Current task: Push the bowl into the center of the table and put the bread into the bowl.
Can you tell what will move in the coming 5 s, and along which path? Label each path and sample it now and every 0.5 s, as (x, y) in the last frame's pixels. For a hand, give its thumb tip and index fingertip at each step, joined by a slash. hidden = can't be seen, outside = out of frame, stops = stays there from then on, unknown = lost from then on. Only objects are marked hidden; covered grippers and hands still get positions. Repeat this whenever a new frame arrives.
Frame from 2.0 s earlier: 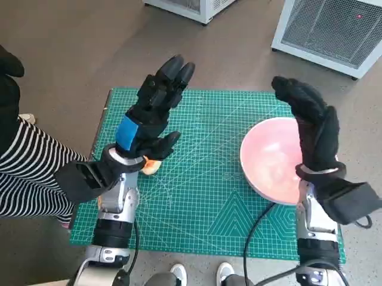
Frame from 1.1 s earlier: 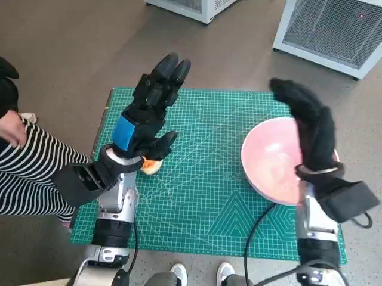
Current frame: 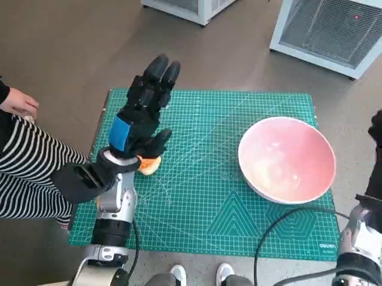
pink bowl: (288, 161) (283, 158) (278, 155) (273, 153) (254, 151) (235, 150) (226, 150) (222, 150) stops
left robot hand: (169, 131)/(177, 63) (169, 131)/(175, 62) (168, 130)/(174, 61) (167, 130)/(172, 60) (164, 131)/(168, 61) (162, 132)/(164, 63) (160, 132)/(160, 63) (157, 132)/(157, 63) (155, 132)/(154, 62) (148, 136)/(153, 69) (139, 143)/(153, 82)
right robot hand: (381, 134)/(375, 118) (369, 132)/(353, 120) (355, 131)/(331, 122) (342, 129)/(309, 123) (325, 119)/(289, 115) (308, 108)/(269, 106) (298, 104)/(259, 103) (303, 99)/(262, 94) (319, 91)/(273, 82) (328, 94)/(277, 78) (334, 102)/(275, 81)
human hand: (23, 115)/(35, 118) (23, 118)/(34, 118) (23, 121)/(33, 119) (23, 125)/(32, 119) (21, 123)/(31, 119) (19, 122)/(30, 119) (18, 123)/(29, 120) (17, 123)/(28, 120) (16, 123)/(27, 120) (18, 122)/(29, 120) (21, 120)/(32, 120)

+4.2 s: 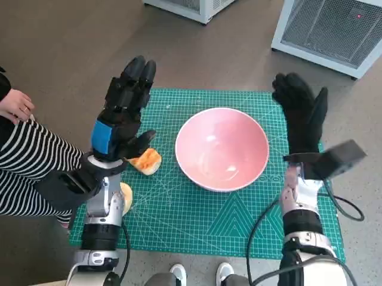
long striped bread roll: (140, 154) (140, 154) (140, 154) (140, 154) (140, 154) (140, 154) (140, 154) (139, 156) (142, 139) (148, 108) (167, 114)
left robot hand: (154, 132)/(152, 61) (144, 138)/(153, 74) (135, 145)/(153, 87) (127, 153)/(155, 102) (128, 163)/(161, 123) (132, 164)/(160, 133) (135, 165)/(158, 141) (133, 165)/(153, 147) (134, 149)/(155, 129) (138, 122)/(164, 97) (156, 122)/(186, 96)
right robot hand: (325, 88)/(278, 77) (330, 97)/(276, 79) (336, 106)/(275, 82) (341, 114)/(273, 84) (340, 116)/(273, 88) (342, 118)/(275, 89) (344, 120)/(277, 91) (345, 121)/(278, 92) (346, 122)/(278, 92) (347, 122)/(279, 92) (349, 124)/(281, 94)
human hand: (16, 123)/(27, 120) (19, 121)/(30, 120) (22, 120)/(33, 120) (23, 118)/(35, 121) (19, 121)/(30, 126) (19, 121)/(31, 127) (17, 122)/(29, 127) (15, 122)/(26, 128) outside outside outside

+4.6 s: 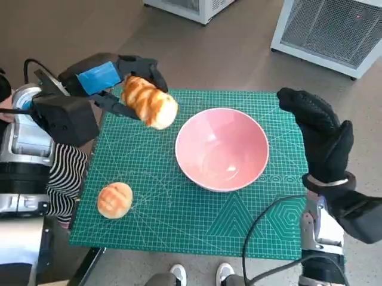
long striped bread roll: (149, 102) (171, 117) (193, 131) (215, 145) (215, 151) (214, 157) stops
round bread bun: (115, 200) (115, 200) (115, 200) (115, 200) (115, 200) (115, 200) (115, 200) (115, 200) (115, 199) (117, 195) (125, 187)
left robot hand: (139, 117)/(165, 91) (160, 124)/(191, 98) (182, 131)/(216, 104) (203, 138)/(242, 111) (167, 140)/(205, 103) (132, 143)/(168, 95) (106, 170)/(144, 124) (90, 198)/(128, 157) (99, 208)/(136, 171) (108, 206)/(137, 181) (121, 200)/(146, 185)
right robot hand: (347, 122)/(279, 92) (350, 125)/(281, 95) (352, 127)/(284, 97) (355, 130)/(286, 99) (355, 130)/(286, 99) (355, 130)/(286, 98) (352, 127)/(283, 97) (350, 123)/(279, 95) (348, 120)/(278, 94) (352, 122)/(281, 94) (356, 124)/(284, 94)
human hand: outside outside outside (14, 128)/(24, 125) (14, 123)/(25, 122) (13, 118)/(26, 119) (17, 119)/(29, 118) (20, 121)/(31, 118) (21, 120)/(30, 120) (21, 119)/(33, 122) (21, 118)/(36, 124)

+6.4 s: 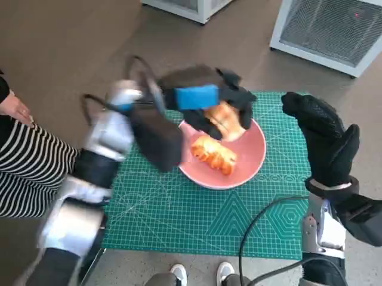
round bread bun: (225, 120) (228, 133) (230, 140) (227, 139) (225, 138) stops
left robot hand: (220, 136)/(247, 126) (220, 145)/(252, 133) (214, 145)/(246, 125) (198, 132)/(219, 96) (183, 118)/(193, 67) (173, 112)/(177, 51) (172, 116)/(178, 52) (171, 120)/(178, 54) (171, 119)/(179, 54) (172, 117)/(180, 53) (175, 119)/(183, 52)
right robot hand: (355, 126)/(284, 97) (357, 127)/(286, 98) (359, 125)/(287, 96) (358, 118)/(287, 89) (358, 111)/(286, 82) (356, 103)/(285, 75) (351, 93)/(281, 68) (346, 83)/(278, 61) (347, 81)/(279, 60) (350, 81)/(281, 58) (350, 83)/(281, 59)
human hand: (19, 120)/(32, 126) (16, 123)/(27, 124) (16, 125)/(26, 122) (19, 123)/(28, 122) (22, 121)/(31, 121) (22, 121)/(31, 122) (19, 123)/(29, 125) (16, 125)/(27, 127) (15, 127)/(26, 132) (14, 132)/(25, 138) (15, 131)/(27, 139)

